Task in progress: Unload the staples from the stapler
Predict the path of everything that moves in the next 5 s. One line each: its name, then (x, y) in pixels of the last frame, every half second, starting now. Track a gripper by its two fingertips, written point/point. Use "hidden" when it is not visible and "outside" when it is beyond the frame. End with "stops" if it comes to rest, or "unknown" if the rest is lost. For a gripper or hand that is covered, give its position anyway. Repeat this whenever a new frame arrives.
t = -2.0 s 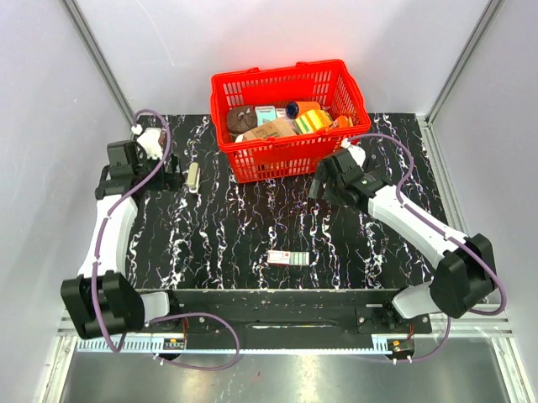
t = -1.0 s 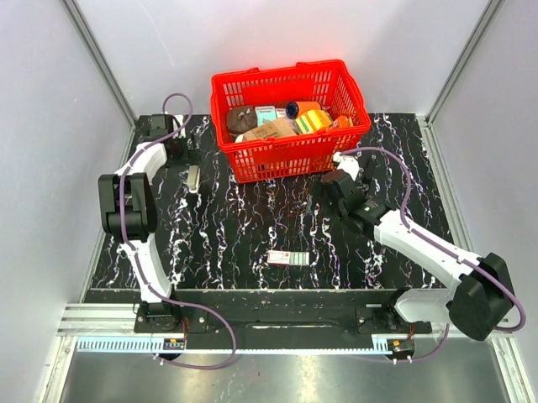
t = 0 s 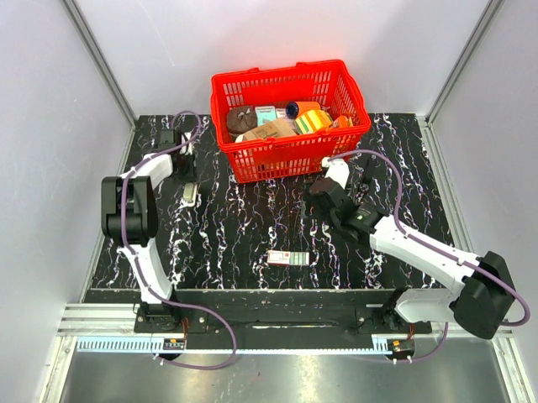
beige stapler: (190, 192) (199, 225) (205, 230) (210, 230) (210, 230) (210, 230) (212, 230) (214, 226) (220, 210) (211, 203) (213, 204)
left gripper: (186, 185)/(196, 185) (195, 216)/(205, 216) (201, 220)/(210, 216) (204, 213)/(208, 191) (181, 193)/(171, 169) (177, 200)/(167, 175) (177, 203)/(166, 179) (178, 207)/(169, 183) (200, 214)/(191, 191) (210, 223)/(201, 198) (210, 222)/(203, 204)
right gripper: (303, 217)/(321, 222) (300, 230)/(317, 235) (285, 240)/(301, 245) (254, 237)/(270, 242) (202, 234)/(217, 233) (198, 237)/(215, 235) (203, 240)/(217, 236) (209, 234)/(219, 231) (217, 216)/(227, 218) (212, 209)/(220, 215) (216, 211)/(222, 218)

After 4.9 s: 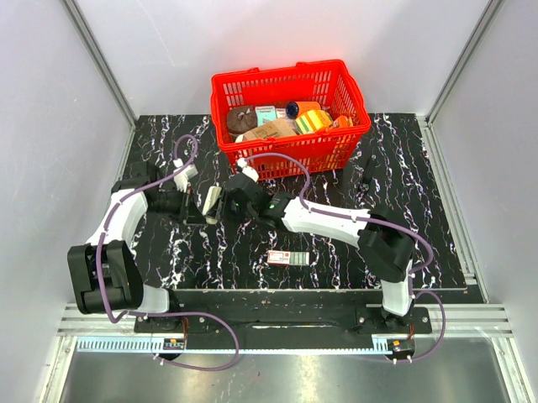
beige stapler: (213, 204) (216, 204) (213, 210) (204, 208) (207, 206) (208, 206) (199, 210) (197, 213) stops
left gripper: (210, 222)/(203, 204) (210, 222)/(204, 207) (198, 222)/(199, 209) (195, 219)/(198, 207) (200, 218)/(202, 206) (202, 219)/(201, 206) (190, 222)/(193, 207) (188, 219)/(191, 204) (185, 216)/(189, 202) (199, 210)/(206, 200) (205, 203)/(212, 193)
right gripper: (215, 211)/(222, 217) (222, 213)/(226, 222) (227, 217)/(233, 225) (240, 226)/(249, 230) (231, 225)/(243, 228) (251, 217)/(264, 219) (313, 196)/(329, 202) (335, 187)/(351, 194) (355, 178)/(371, 185) (358, 175)/(372, 180) (361, 173)/(373, 177)

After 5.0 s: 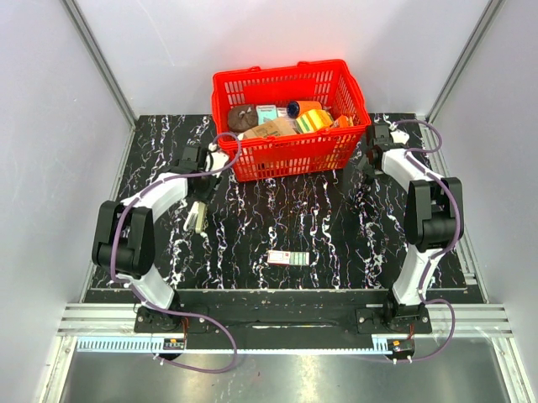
beige stapler: (196, 217) (196, 217) (191, 225) (188, 235) stops
black stapler: (367, 174) (369, 174) (368, 188) (349, 205) (328, 216) (309, 226) (295, 224) (280, 212) (267, 212) (265, 209) (262, 207)
left gripper: (205, 202)/(213, 192) (208, 203)/(215, 192) (201, 214)/(209, 205) (195, 225)/(206, 214) (204, 218)/(216, 200) (215, 219)/(226, 199) (233, 230)/(245, 209) (242, 236)/(256, 212) (249, 238)/(264, 221) (250, 235)/(261, 218) (249, 230)/(258, 216)
right gripper: (361, 173)/(373, 177) (364, 176)/(375, 179) (366, 188)/(376, 192) (345, 203)/(355, 209) (324, 214)/(334, 220) (306, 219)/(315, 223) (291, 216)/(301, 220) (279, 205)/(286, 211) (270, 205)/(277, 212) (269, 205)/(275, 214) (270, 209)/(276, 219)

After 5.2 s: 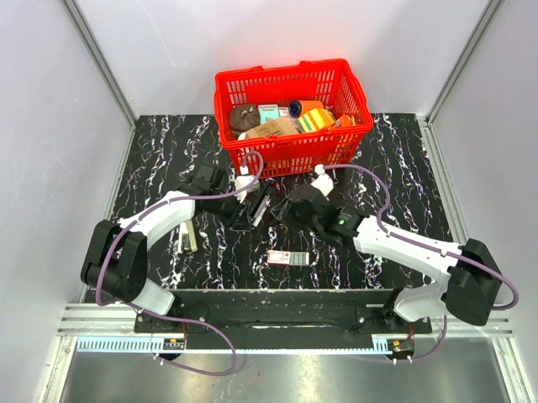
black stapler: (261, 207) (259, 204) (255, 209) (254, 211) (256, 211) (256, 212) (255, 212) (252, 211) (251, 209) (250, 207) (247, 205)
left gripper: (248, 229)/(256, 215) (244, 224)/(252, 211) (241, 221)/(249, 210) (239, 223)/(247, 211) (236, 227)/(245, 212) (235, 227)/(243, 212) (234, 227)/(243, 213) (232, 227)/(240, 214) (232, 225)/(238, 213) (233, 222)/(238, 211) (233, 218)/(238, 207)
right gripper: (271, 211)/(277, 221) (272, 214)/(278, 226) (281, 216)/(287, 227) (277, 213)/(280, 227) (266, 207)/(265, 227) (261, 209)/(260, 229) (254, 219)/(259, 230) (257, 226)/(267, 234) (263, 231)/(275, 236) (266, 233)/(281, 238) (269, 236)/(281, 241)

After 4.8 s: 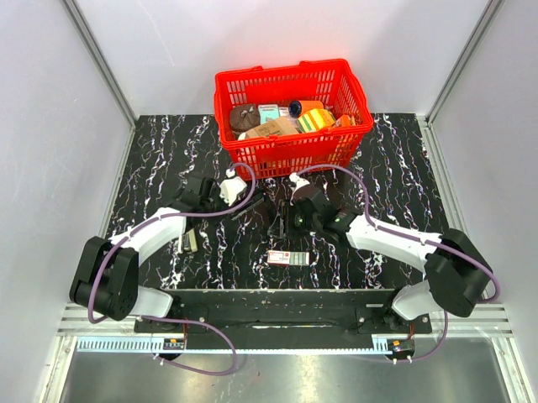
black stapler: (248, 205) (246, 205) (248, 215) (247, 216) (246, 218) (248, 216) (254, 212) (268, 209) (273, 209) stops
small silver staple strip: hidden hidden (235, 231) (235, 242) (235, 243) (235, 243) (235, 243) (235, 243) (235, 243) (236, 243) (238, 241)
small silver staple strip: hidden hidden (231, 224) (230, 229) (230, 234) (230, 234) (230, 234) (230, 234) (230, 234) (232, 235) (236, 235)
left gripper: (232, 219)/(238, 208) (234, 216)/(239, 206) (231, 218)/(236, 208) (230, 221)/(236, 212) (235, 222)/(240, 214) (236, 220)/(243, 211) (230, 217)/(237, 208) (219, 221)/(229, 212) (212, 227)/(223, 218) (215, 235)/(227, 226) (229, 243)/(241, 234)
right gripper: (269, 233)/(282, 238) (268, 241)/(281, 245) (271, 246)/(282, 251) (269, 249)/(280, 255) (268, 252)/(278, 259) (264, 246)/(273, 256) (257, 231)/(265, 240) (264, 218)/(274, 225) (267, 219)/(278, 226) (272, 222)/(284, 229) (280, 228)/(292, 235)

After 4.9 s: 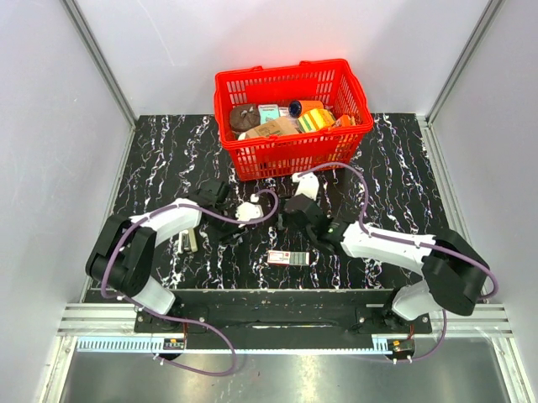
small silver staple strip: (236, 235) (237, 236) (237, 236) (237, 236) hidden hidden (256, 175) (259, 174) (261, 175) stops
left gripper: (229, 243)/(240, 233) (229, 244)/(243, 235) (230, 244)/(244, 235) (230, 244)/(244, 236) (232, 239)/(240, 235) (232, 236)/(237, 233) (247, 195)/(250, 192) (259, 171)/(261, 168) (262, 173)/(263, 170) (263, 177)/(265, 174) (263, 179)/(264, 175)
right gripper: (279, 227)/(291, 233) (284, 233)/(295, 239) (287, 238)/(297, 243) (288, 239)/(297, 244) (288, 241)/(298, 246) (290, 245)/(300, 249) (281, 218)/(292, 232) (269, 196)/(284, 217) (262, 186)/(277, 205) (259, 180)/(270, 193) (258, 182)/(265, 189)

